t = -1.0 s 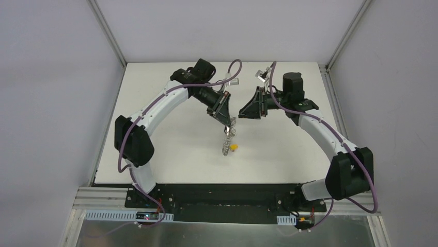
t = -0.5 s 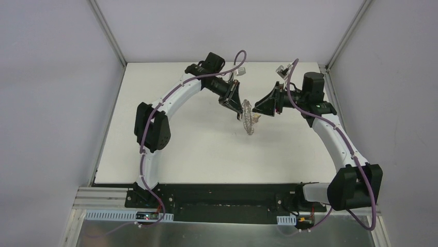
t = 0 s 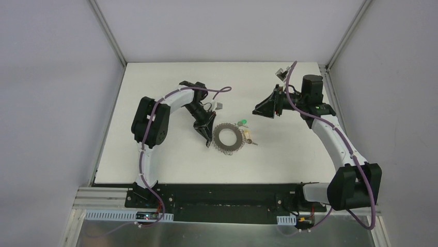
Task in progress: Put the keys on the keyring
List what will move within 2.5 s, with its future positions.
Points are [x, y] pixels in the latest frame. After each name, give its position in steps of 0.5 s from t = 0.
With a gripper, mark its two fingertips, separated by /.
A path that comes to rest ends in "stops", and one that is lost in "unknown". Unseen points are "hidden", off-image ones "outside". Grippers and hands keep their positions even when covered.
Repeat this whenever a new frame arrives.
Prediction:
large metal keyring disc: [228, 138] [220, 142] stops
key with green tag: [242, 123] [232, 125] stops
key with black tag: [208, 143] [200, 150] stops
robot's left gripper: [211, 140]/[212, 140] [199, 152]/[201, 152] [193, 149]/[199, 150] [177, 128]/[189, 135] [153, 111]/[173, 122] [138, 114]/[162, 121]
robot's right gripper: [253, 111]/[255, 108] [253, 113]/[255, 109] [254, 112]/[256, 108] [258, 107]/[267, 100] [268, 107]/[283, 102] [274, 109]/[291, 105]

